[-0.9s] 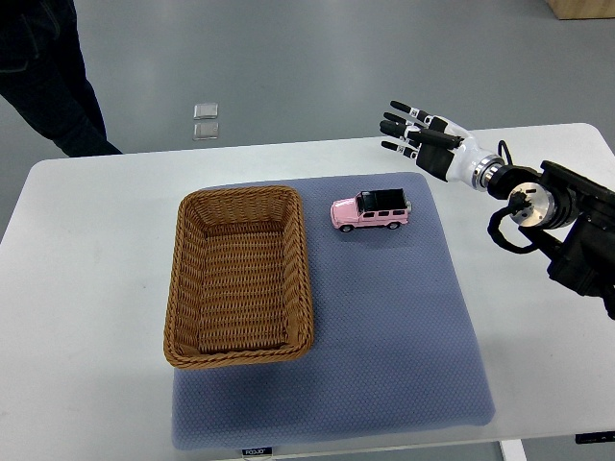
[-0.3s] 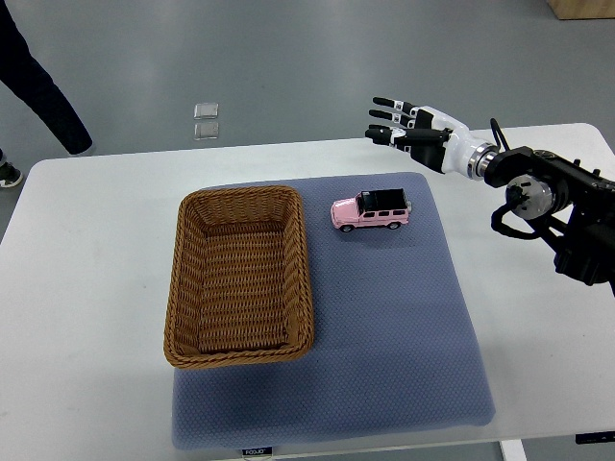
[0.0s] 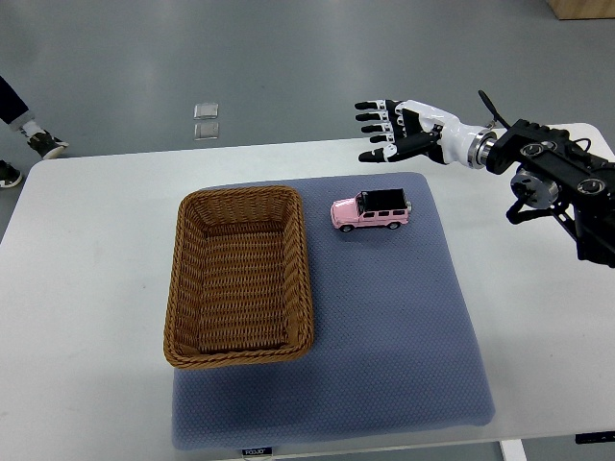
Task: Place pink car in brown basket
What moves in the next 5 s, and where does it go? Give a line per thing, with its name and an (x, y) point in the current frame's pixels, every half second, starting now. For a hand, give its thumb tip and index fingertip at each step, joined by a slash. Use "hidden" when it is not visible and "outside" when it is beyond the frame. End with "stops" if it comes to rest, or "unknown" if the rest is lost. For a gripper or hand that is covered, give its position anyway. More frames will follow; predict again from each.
pink toy car: (371, 210) (371, 210) (371, 210) (371, 212) (368, 209) (348, 197) (309, 180) (278, 189) (261, 236) (254, 251) (250, 262)
black and white robot hand: (360, 158)/(356, 106) (390, 195)/(343, 151) (386, 214)/(352, 167) (384, 220)/(353, 185) (379, 221)/(351, 191) (362, 209)/(332, 178) (329, 193)/(293, 159) (303, 201)/(262, 167) (286, 244)/(244, 215) (279, 257)/(235, 233) (259, 231)/(216, 181)

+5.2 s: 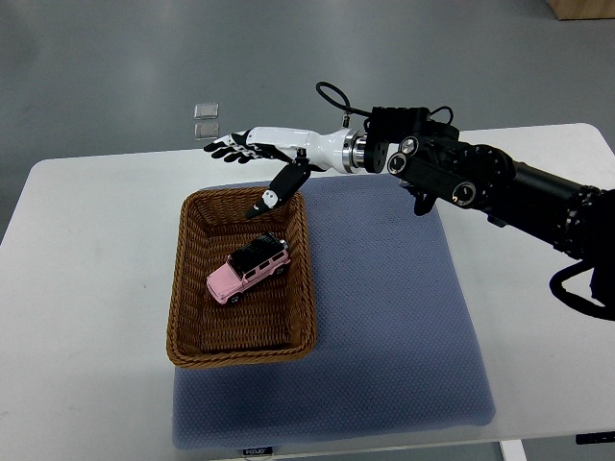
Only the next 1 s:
black and white robot hand: (247, 215)/(205, 149) (318, 137)/(324, 98) (335, 135)/(345, 109)

